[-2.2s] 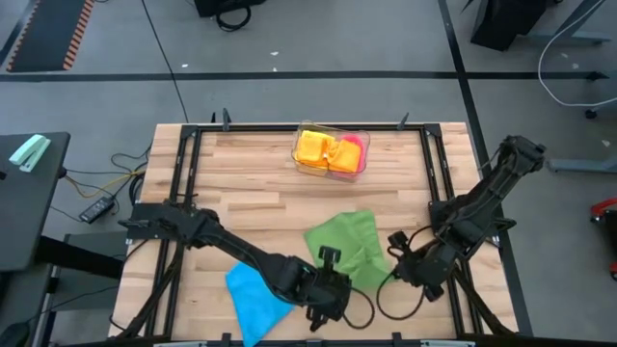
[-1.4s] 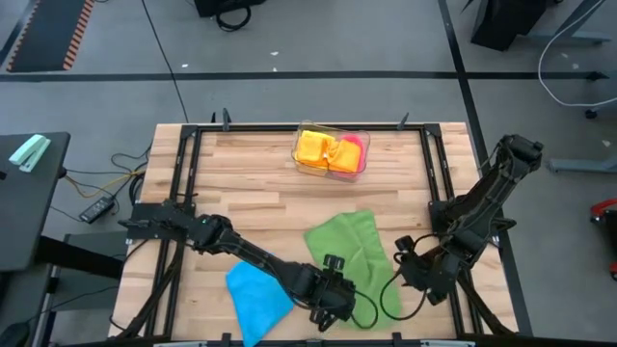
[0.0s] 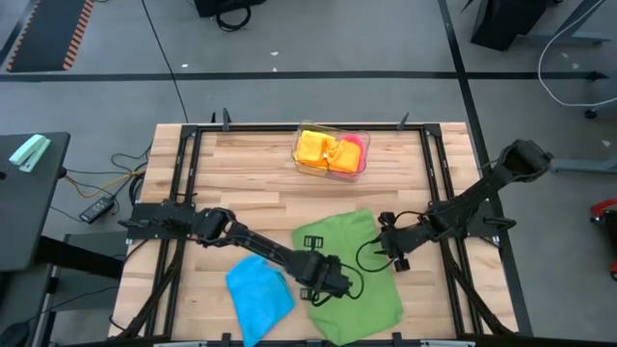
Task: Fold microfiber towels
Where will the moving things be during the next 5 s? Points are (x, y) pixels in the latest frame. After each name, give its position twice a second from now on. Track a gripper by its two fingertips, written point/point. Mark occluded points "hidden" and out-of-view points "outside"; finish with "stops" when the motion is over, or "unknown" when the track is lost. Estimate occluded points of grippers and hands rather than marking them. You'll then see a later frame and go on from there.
robot's left gripper: (314, 262)/(313, 266) (315, 258)/(314, 263) (300, 251)/(300, 254) (299, 220)/(298, 222) (282, 223)/(282, 224) (289, 220)/(291, 226) (294, 221)/(300, 232) (299, 223)/(302, 229) (309, 228)/(309, 229) (307, 234)/(307, 236) (306, 234)/(306, 236)
robot's right gripper: (374, 252)/(372, 243) (379, 245)/(378, 236) (383, 240)/(383, 231) (386, 237)/(385, 228) (386, 238)/(386, 228) (383, 236)/(382, 227) (381, 237)/(380, 228) (379, 237)/(378, 228) (371, 225)/(370, 216) (364, 202)/(365, 192) (365, 213)/(366, 202)

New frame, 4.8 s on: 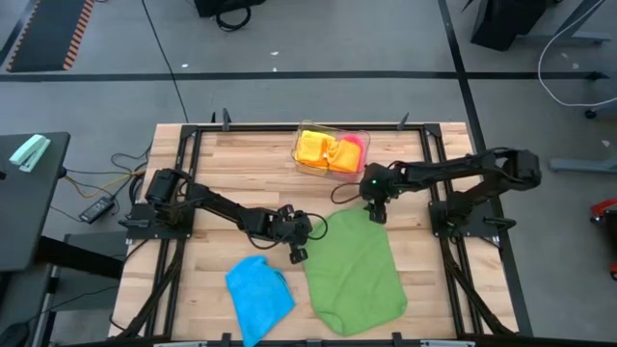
green microfiber towel: (353, 269) (353, 270) (353, 264) (349, 247) (346, 231) (349, 240) (351, 243) (352, 245) (353, 247) stops
robot's left gripper: (306, 235)/(306, 235) (306, 234)/(306, 235) (305, 230)/(306, 231) (303, 213)/(303, 214) (301, 207)/(302, 208) (315, 232)/(315, 234) (320, 253)/(320, 255) (326, 258)/(326, 260) (332, 267)/(332, 268) (335, 273)/(335, 274) (331, 279)/(331, 280)
robot's right gripper: (364, 209)/(365, 197) (366, 211)/(366, 203) (366, 205)/(366, 204) (362, 186)/(363, 185) (359, 173)/(360, 171) (371, 197)/(371, 195) (382, 214)/(381, 213) (387, 228)/(387, 226) (391, 238)/(390, 236) (398, 253)/(397, 252) (400, 259)/(399, 255)

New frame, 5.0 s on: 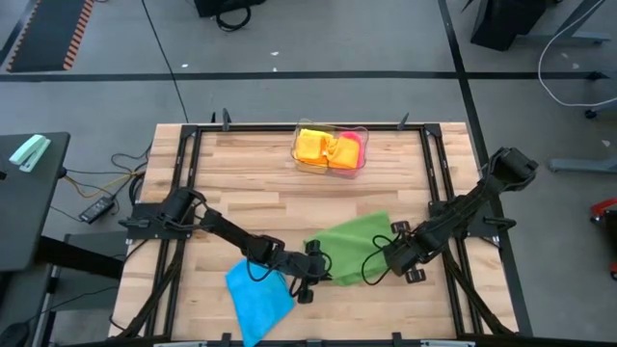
green microfiber towel: (352, 250) (352, 250) (352, 250) (352, 250) (352, 250) (354, 252) (357, 248) (361, 240) stops
robot's left gripper: (331, 279)/(331, 280) (331, 281)/(330, 283) (331, 272)/(330, 282) (326, 247)/(326, 258) (320, 258)/(320, 266) (324, 280)/(323, 288) (331, 280)/(329, 288) (332, 276)/(331, 283) (344, 263)/(344, 270) (360, 251)/(361, 257) (360, 253)/(361, 259)
robot's right gripper: (400, 259)/(399, 255) (400, 264)/(396, 252) (401, 265)/(398, 251) (390, 263)/(387, 248) (383, 267)/(378, 253) (389, 248)/(386, 235) (387, 230)/(387, 217) (386, 226)/(388, 212) (391, 270)/(389, 255) (391, 277)/(388, 263) (388, 278)/(384, 264)

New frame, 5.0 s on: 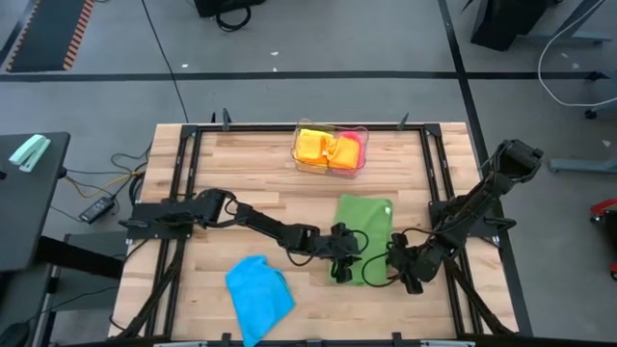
green microfiber towel: (362, 240) (362, 240) (362, 240) (362, 240) (367, 249) (368, 250) (368, 254) stops
robot's right gripper: (388, 278)/(384, 264) (396, 290)/(390, 276) (394, 281)/(389, 267) (388, 282)/(383, 268) (397, 303)/(389, 290) (387, 293)/(381, 279) (388, 310)/(379, 296) (399, 325)/(389, 311) (389, 323)/(380, 310) (393, 325)/(383, 313) (388, 321)/(380, 309)

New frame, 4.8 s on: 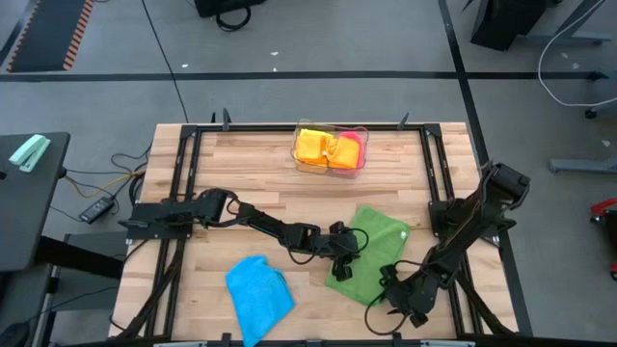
green microfiber towel: (368, 254) (368, 258) (368, 261) (368, 264) stops
robot's left gripper: (358, 252)/(359, 256) (358, 252)/(359, 256) (358, 252)/(359, 257) (358, 264)/(358, 269) (358, 275)/(358, 280) stops
robot's right gripper: (388, 313)/(380, 300) (388, 327)/(379, 315) (404, 331)/(394, 319) (394, 326)/(384, 313) (382, 314)/(374, 301) (378, 312)/(371, 300) (382, 320)/(375, 309) (376, 311)/(370, 300) (381, 317)/(373, 306) (381, 316)/(376, 308) (385, 303)/(381, 297)

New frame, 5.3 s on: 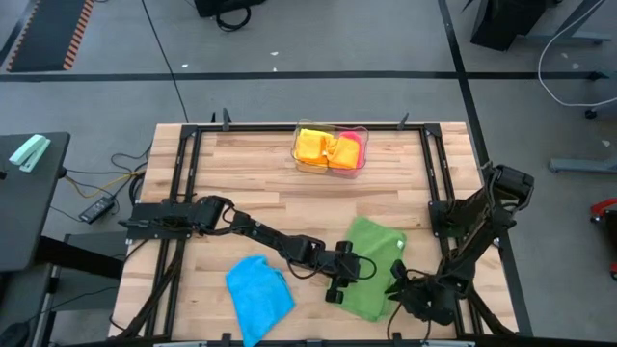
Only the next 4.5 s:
robot's right gripper: (387, 297)/(384, 292) (388, 292)/(384, 286) (382, 293)/(379, 287) (376, 297)/(372, 291) (372, 309)/(368, 304) (370, 314)/(367, 309) (365, 305)/(364, 303) (375, 310)/(373, 308) (374, 310)/(372, 308) (380, 317)/(378, 315)

